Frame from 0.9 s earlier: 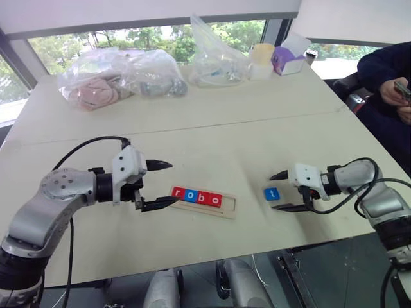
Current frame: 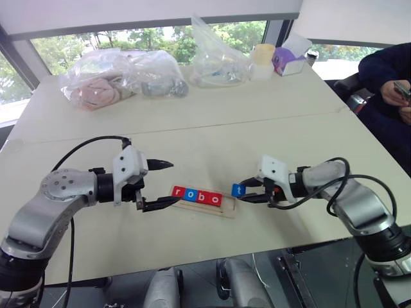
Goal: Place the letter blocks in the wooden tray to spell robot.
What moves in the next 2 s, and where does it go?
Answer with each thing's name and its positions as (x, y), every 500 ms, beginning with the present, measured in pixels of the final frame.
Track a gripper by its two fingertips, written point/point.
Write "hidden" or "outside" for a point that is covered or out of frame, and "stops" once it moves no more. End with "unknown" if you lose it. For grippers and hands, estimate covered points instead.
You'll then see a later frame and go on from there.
blue letter t block: (238, 190) (232, 200) (228, 202) stops
right gripper: (238, 184)/(237, 198) (232, 194)/(231, 207) (228, 196)/(226, 210) (227, 195)/(225, 209) (227, 188)/(223, 218)

